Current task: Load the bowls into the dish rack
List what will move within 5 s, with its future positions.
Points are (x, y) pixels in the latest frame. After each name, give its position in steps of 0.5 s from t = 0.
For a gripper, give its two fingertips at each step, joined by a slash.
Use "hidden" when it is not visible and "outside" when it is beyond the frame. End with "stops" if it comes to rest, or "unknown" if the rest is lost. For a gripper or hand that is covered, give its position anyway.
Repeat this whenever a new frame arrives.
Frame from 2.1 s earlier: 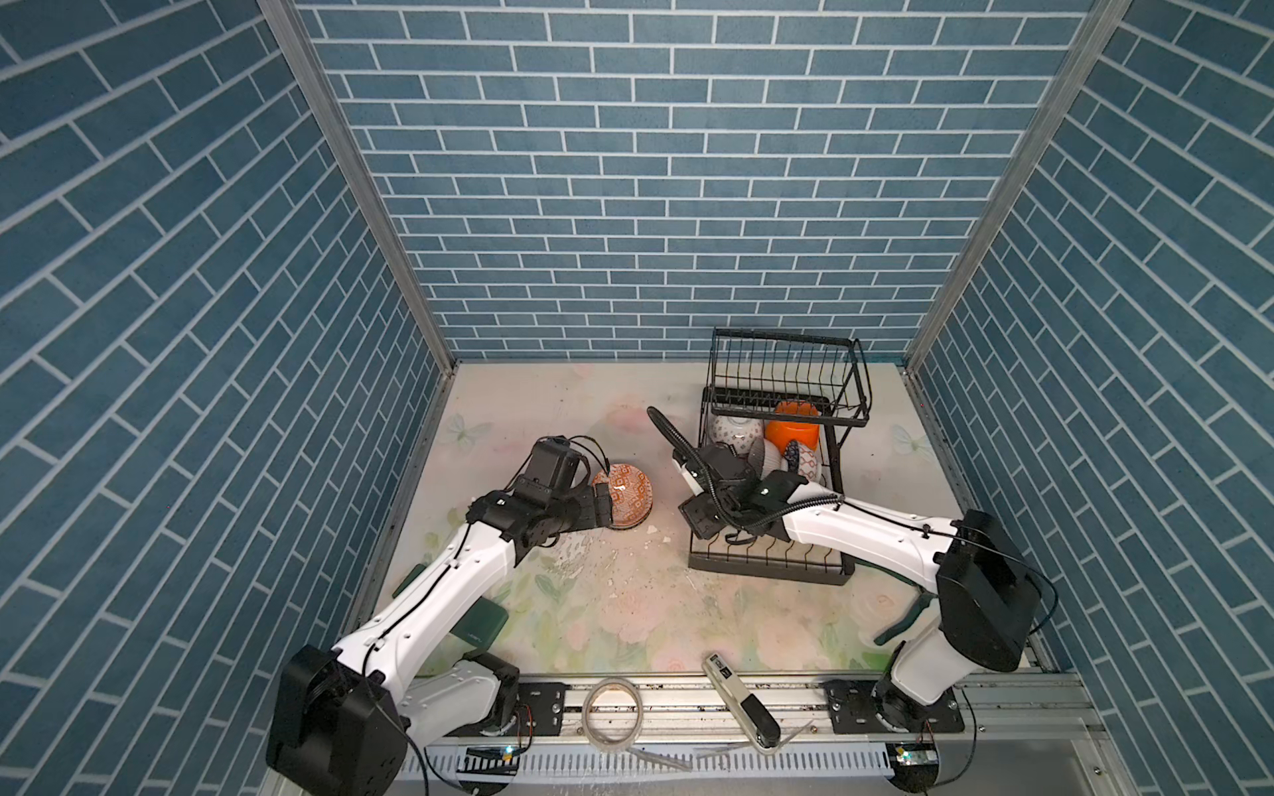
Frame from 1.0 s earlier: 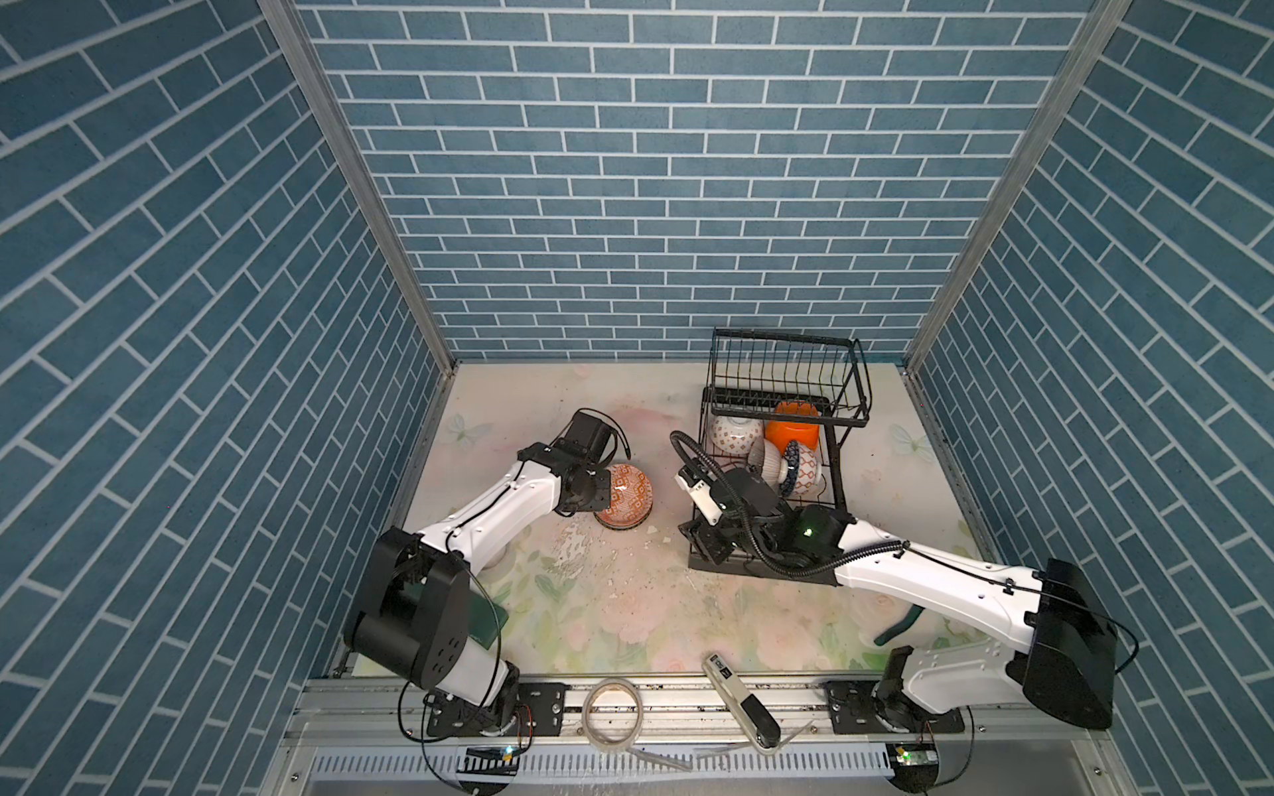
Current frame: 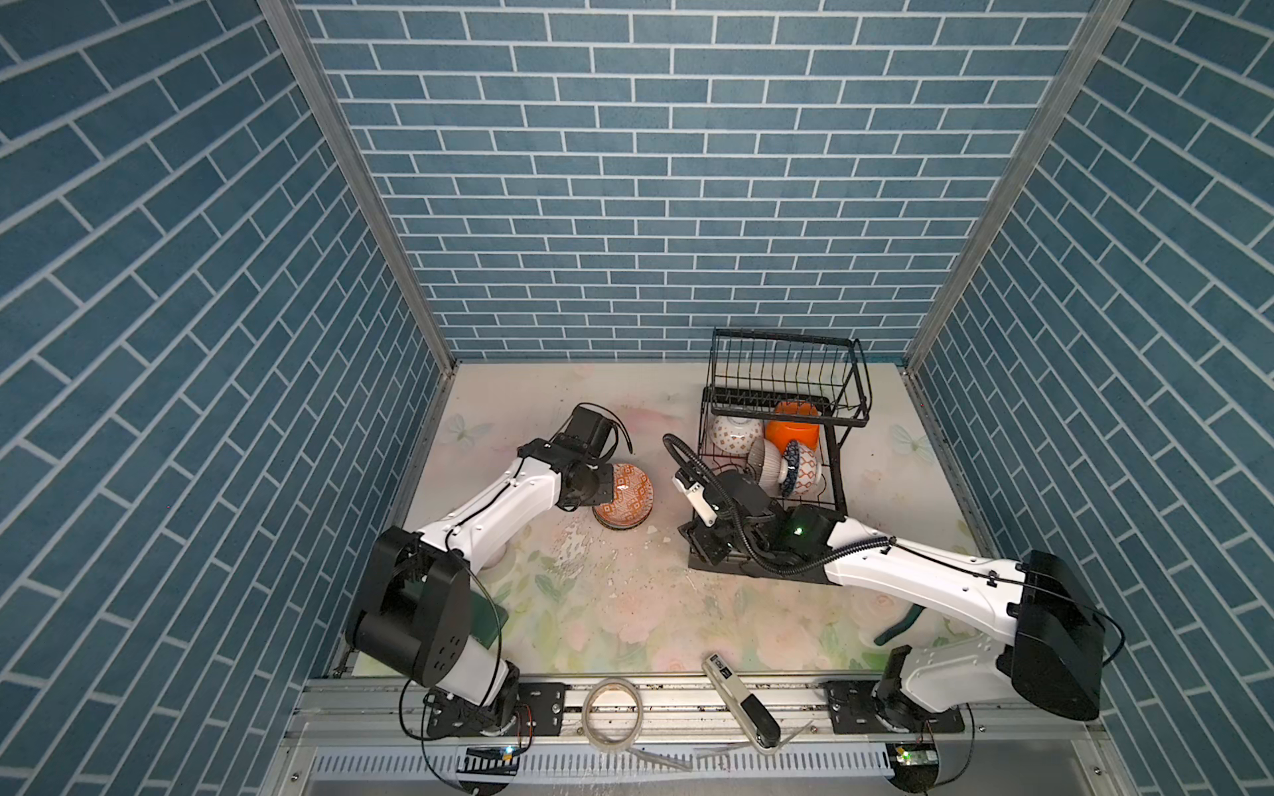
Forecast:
orange and blue patterned bowl: (621, 496) (626, 497) (631, 499) (633, 502) (633, 505) (636, 507) (647, 510) (670, 503) (697, 499) hidden hidden
robot's left gripper: (594, 492)/(597, 492) (595, 481)/(598, 481) (602, 498)/(604, 497) (604, 503)/(606, 503) (602, 507)/(605, 507) (598, 503)/(614, 501) (594, 499)/(621, 496) (591, 499)/(622, 495) (594, 495)/(642, 491) (619, 489)/(666, 491) (611, 485)/(659, 487)
robot's right gripper: (680, 530)/(704, 508) (682, 528)/(707, 508) (660, 503)/(682, 489) (654, 500)/(666, 493) (656, 492)/(658, 491) (660, 494)/(661, 493) (675, 494)/(676, 493) (697, 483)/(699, 482) (738, 482)/(740, 481) (802, 491)/(803, 490) (832, 499)/(834, 498)

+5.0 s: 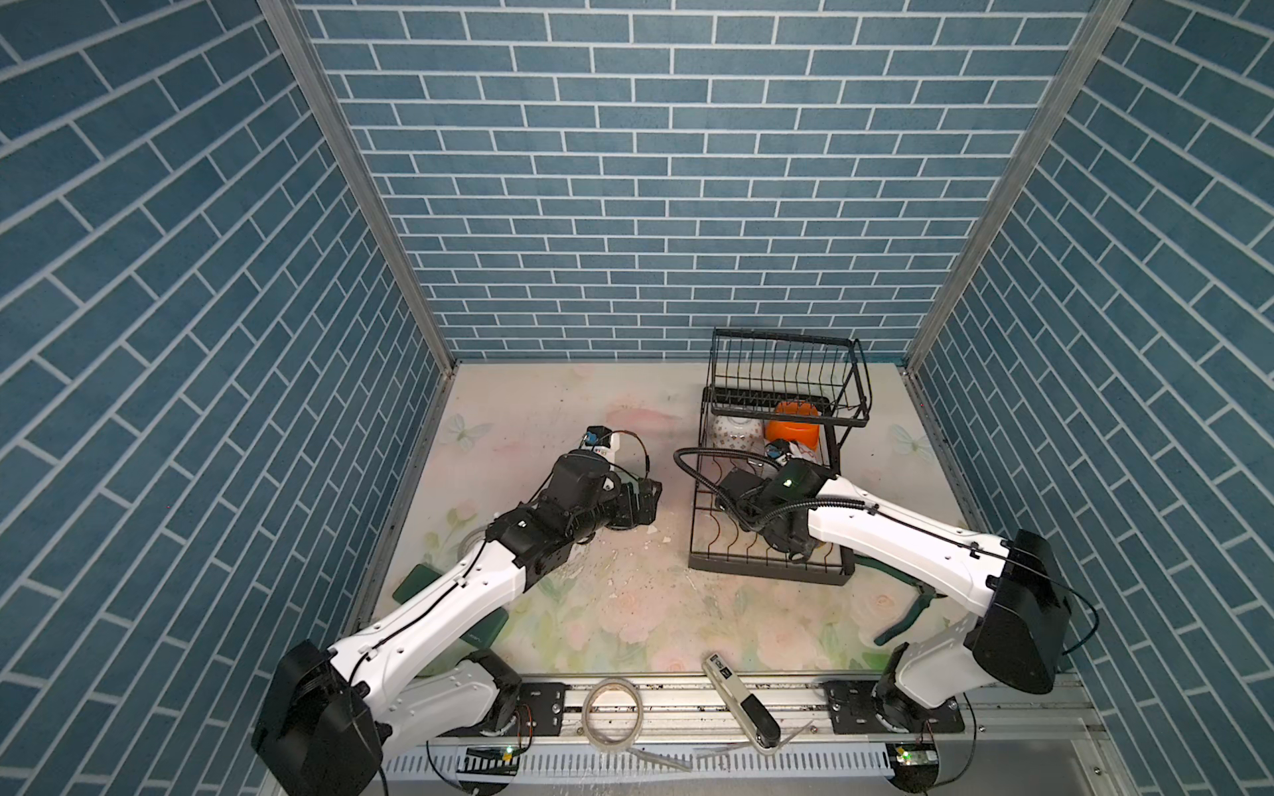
robot's left gripper: (613, 485)/(660, 487) (602, 483)/(650, 484) (599, 483)/(648, 484) (596, 484)/(645, 485) (593, 488)/(642, 488) (590, 487)/(640, 486) (587, 492)/(636, 492) (585, 493)/(634, 492) (581, 499)/(631, 499) (576, 503)/(627, 502) (567, 513)/(619, 510)
robot's right gripper: (831, 498)/(833, 497) (837, 507)/(838, 506) (837, 511)/(838, 510) (828, 508)/(830, 507) (818, 502)/(819, 501) (811, 500)/(812, 499) (806, 505)/(810, 499) (799, 511)/(812, 498) (776, 504)/(809, 486) (724, 493)/(762, 480) (711, 506)/(747, 494)

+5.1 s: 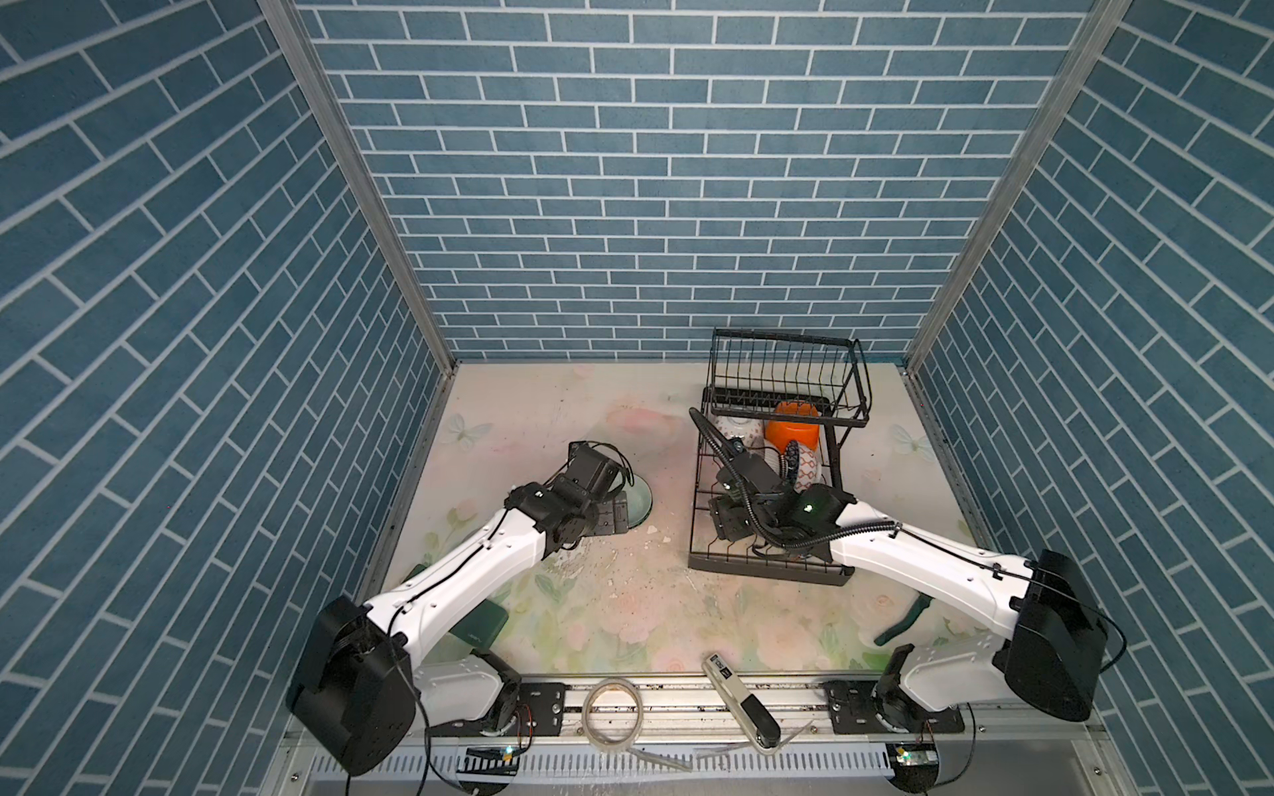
robot's left gripper: (568, 515)/(618, 511) (579, 512)/(614, 508) (589, 510)/(608, 507) (595, 509)/(602, 508) (599, 501)/(602, 500) stops
robot's right gripper: (713, 509)/(749, 497) (720, 516)/(755, 504) (720, 516)/(755, 504) (719, 520)/(753, 508) (716, 525)/(750, 512) (710, 521)/(744, 509) (678, 501)/(705, 490) (657, 491)/(675, 484) (655, 489)/(666, 485) (657, 485)/(659, 485) (654, 487)/(655, 486)

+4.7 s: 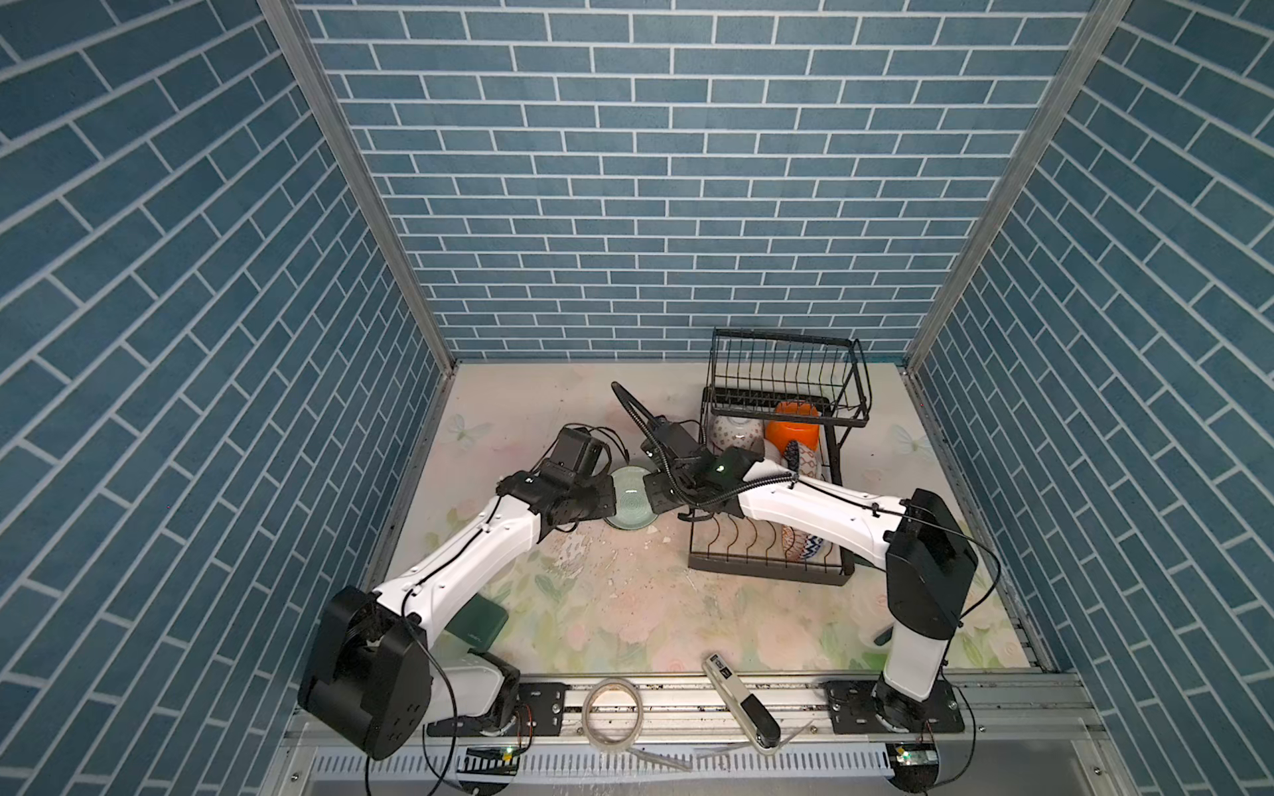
pale green bowl: (631, 497) (630, 498) (629, 499) (639, 501) (657, 492) (704, 501) (735, 516) (752, 523) (758, 523) (764, 525) (770, 526)
robot's left gripper: (604, 499)/(606, 498) (601, 499)/(604, 499) (600, 500)/(603, 500) (590, 492)/(619, 489) (581, 493)/(630, 488) (581, 499)/(629, 493) (578, 502)/(626, 495) (578, 502)/(626, 496) (580, 495)/(627, 489) (574, 479)/(621, 474) (569, 475)/(617, 470)
robot's right gripper: (656, 486)/(658, 485) (652, 488)/(657, 487) (652, 489)/(654, 488) (663, 492)/(665, 491) (685, 475)/(688, 474) (733, 483)/(736, 482) (765, 498)/(767, 497) (782, 502)/(785, 500) (788, 496)/(790, 494) stops

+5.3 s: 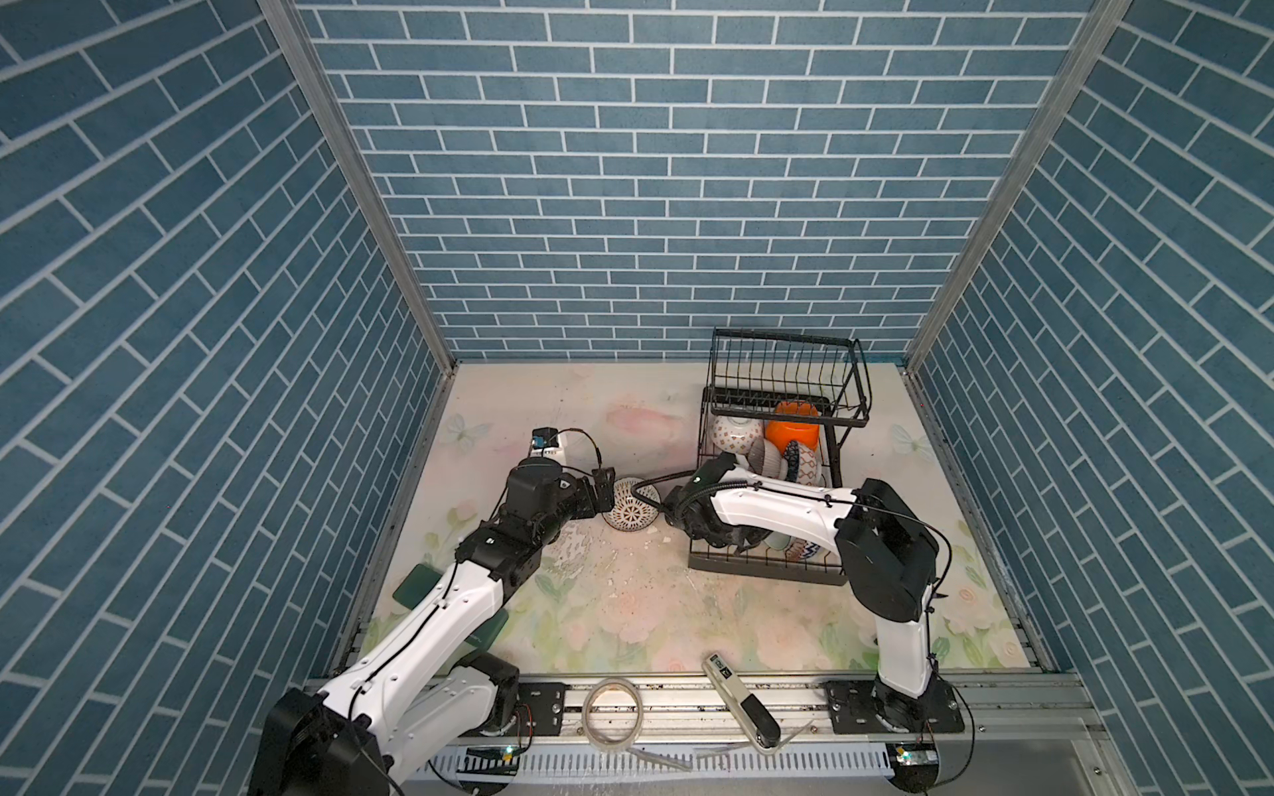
robot's left gripper: (565, 477)/(612, 471) (563, 474)/(610, 468) (563, 476)/(609, 469) (561, 475)/(607, 468) (559, 479)/(605, 471) (556, 480)/(603, 472) (555, 482)/(602, 474) (554, 489)/(600, 480) (549, 487)/(596, 477) (548, 503)/(596, 491) (549, 526)/(597, 512)
robot's right gripper: (790, 500)/(791, 498) (789, 498)/(791, 497) (780, 497)/(781, 495) (767, 500)/(768, 499) (766, 503)/(767, 501) (761, 503)/(763, 500) (757, 516)/(766, 504) (737, 529)/(769, 500) (732, 518)/(773, 493) (718, 501)/(768, 483) (709, 492)/(760, 482)

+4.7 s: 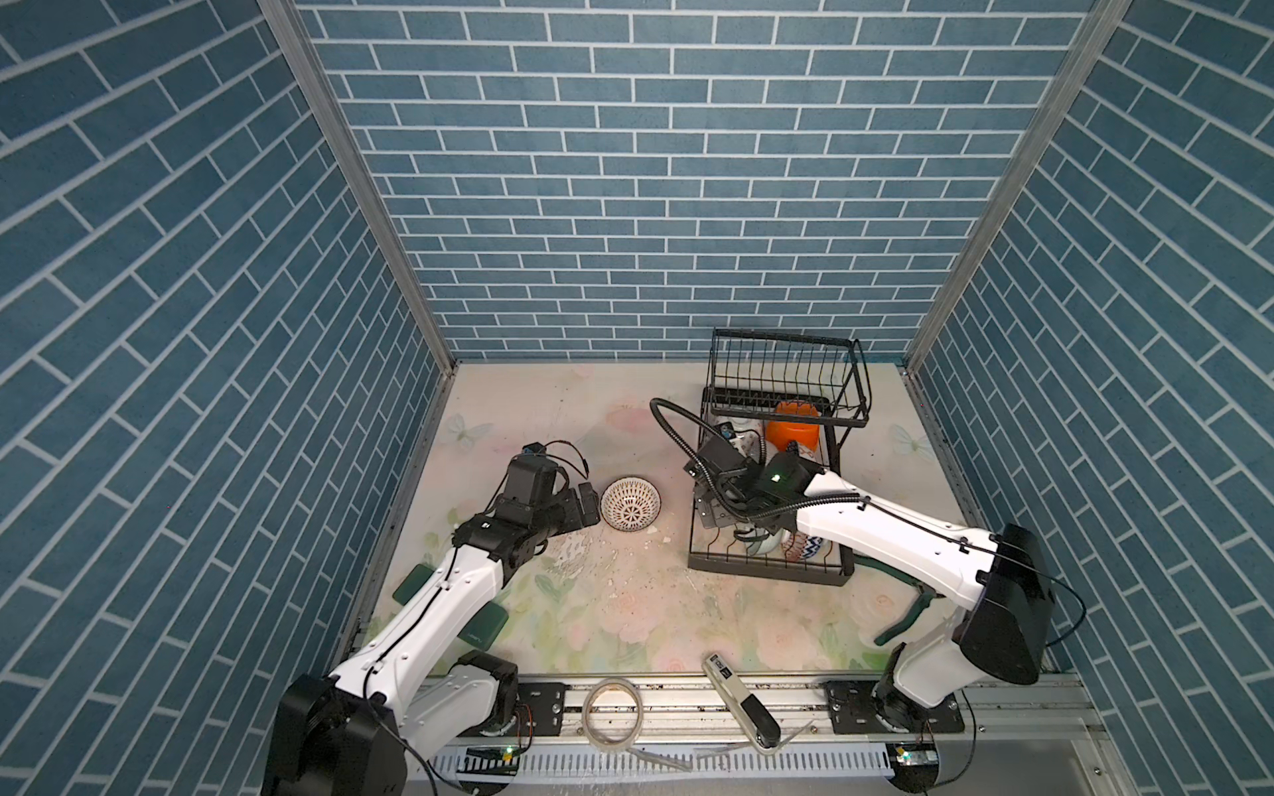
robot's left gripper: (549, 510)/(596, 497) (554, 529)/(601, 515) (569, 517)/(615, 504) (581, 517)/(617, 508) (591, 516)/(613, 511) (603, 512)/(610, 510) (604, 509)/(607, 509) (611, 502)/(615, 501) (621, 507)/(625, 506) stops
robot's right gripper: (711, 498)/(762, 484) (707, 489)/(759, 479) (713, 495)/(763, 486) (711, 499)/(761, 489) (710, 500)/(759, 490) (706, 508)/(754, 497) (689, 505)/(733, 494) (668, 496)/(704, 486) (672, 493)/(689, 489) (672, 496)/(681, 494) (674, 496)/(676, 495)

